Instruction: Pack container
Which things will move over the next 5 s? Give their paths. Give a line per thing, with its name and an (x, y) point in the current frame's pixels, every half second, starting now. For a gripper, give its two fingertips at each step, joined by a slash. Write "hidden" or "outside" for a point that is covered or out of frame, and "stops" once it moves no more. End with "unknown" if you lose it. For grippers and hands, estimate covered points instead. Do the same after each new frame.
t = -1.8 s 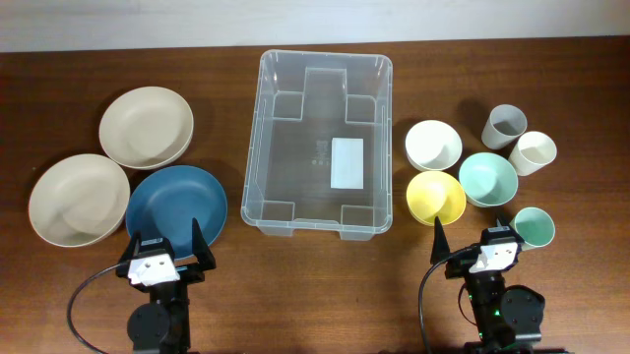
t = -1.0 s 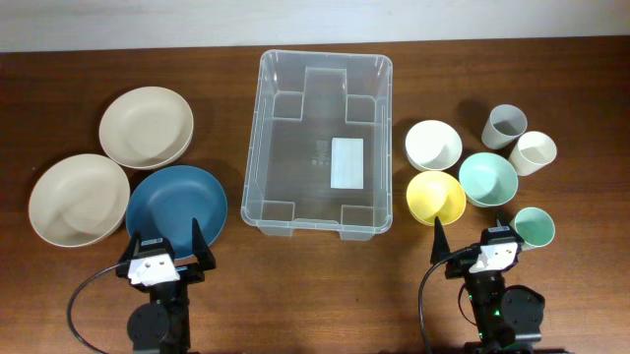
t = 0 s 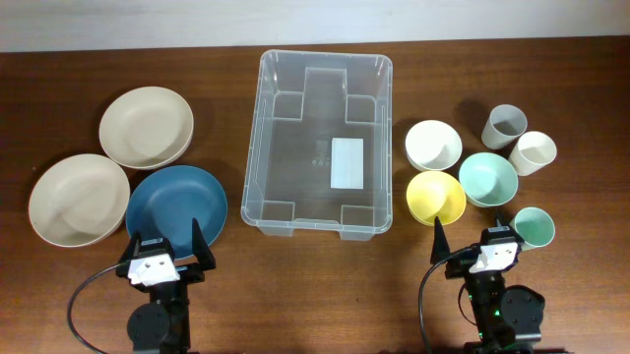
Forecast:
robot's left gripper: (139, 230)/(193, 220) (139, 230)/(193, 220) (139, 230)/(193, 220) (139, 230)/(193, 220) (139, 230)/(193, 220) (186, 218)/(237, 231) (157, 209)/(216, 216) (64, 253)/(117, 215) (51, 220)/(113, 184) (119, 165)/(177, 156) (108, 228)/(149, 194)

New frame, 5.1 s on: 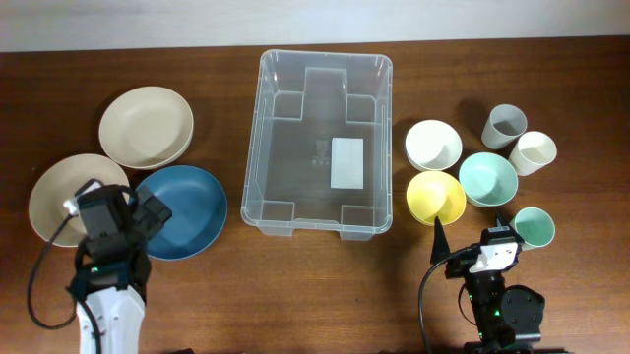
blue bowl: (176, 212) (176, 212) (178, 212) (188, 207) (183, 188) (174, 163) (204, 138) (258, 111) (311, 84) (337, 84) (335, 112)
robot's left gripper: (110, 238)/(149, 202) (131, 261)/(165, 224) (144, 261)/(170, 232) (160, 242)/(161, 241) (158, 230)/(159, 229) (127, 199)/(128, 198) (177, 148)/(178, 148) (245, 95)/(246, 95) (279, 58)/(280, 58) (297, 85)/(298, 85) (287, 95)/(296, 95)

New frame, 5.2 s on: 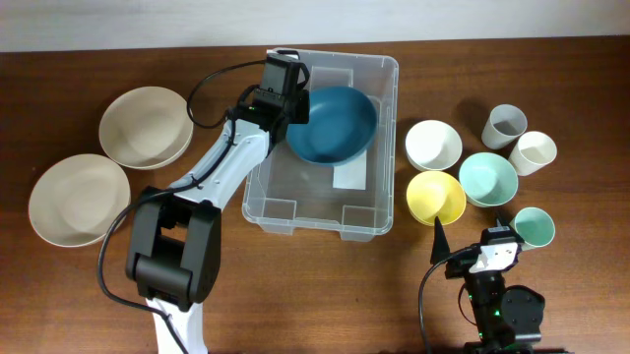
blue bowl: (332, 126) (334, 131) (334, 131) (332, 136) stops
robot's left gripper: (285, 95)/(298, 96) (283, 111)/(284, 111) (281, 190)/(281, 190) (282, 229)/(282, 229) (303, 204)/(303, 204) (322, 174)/(322, 174) (336, 177)/(336, 177) (338, 176)/(338, 176) (344, 160)/(344, 160) (348, 180)/(348, 180) (352, 190)/(352, 190)

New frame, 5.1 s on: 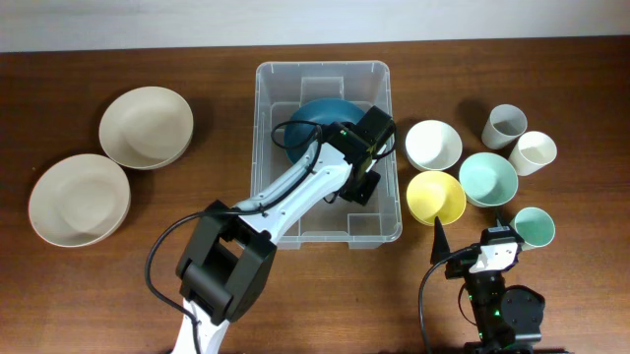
blue bowl: (331, 139) (331, 139) (331, 139) (321, 130) (317, 126) stops
robot's left gripper: (352, 191)/(352, 191) (355, 185)/(355, 185) (356, 186)/(356, 186) (337, 180)/(337, 180) (335, 166)/(335, 166) (241, 94)/(241, 94) (40, 152)/(54, 141) outside (25, 257)/(37, 226) (47, 258)/(60, 228) (58, 256)/(66, 237)

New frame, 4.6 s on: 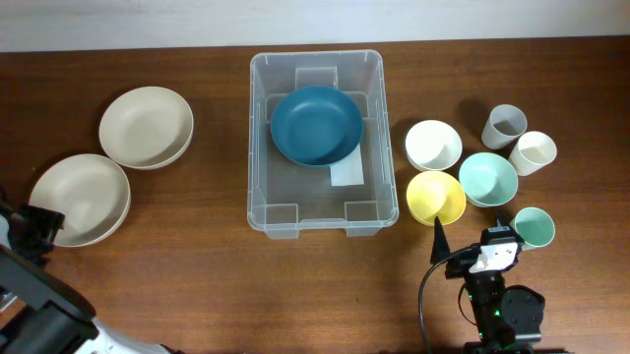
large cream bowl: (80, 200) (79, 199) (73, 196) (66, 166) (175, 98) (296, 84) (316, 73) (329, 91) (322, 110) (314, 129) (314, 129)
robot's left gripper: (50, 258)/(62, 229) (62, 254)/(67, 242) (65, 244)/(65, 244) (27, 221)/(27, 221) (149, 116)/(149, 116) (258, 102)/(258, 102) (262, 81)/(262, 81) (281, 94)/(281, 94) (275, 101)/(289, 100) (239, 85)/(259, 84) (198, 100)/(198, 100)

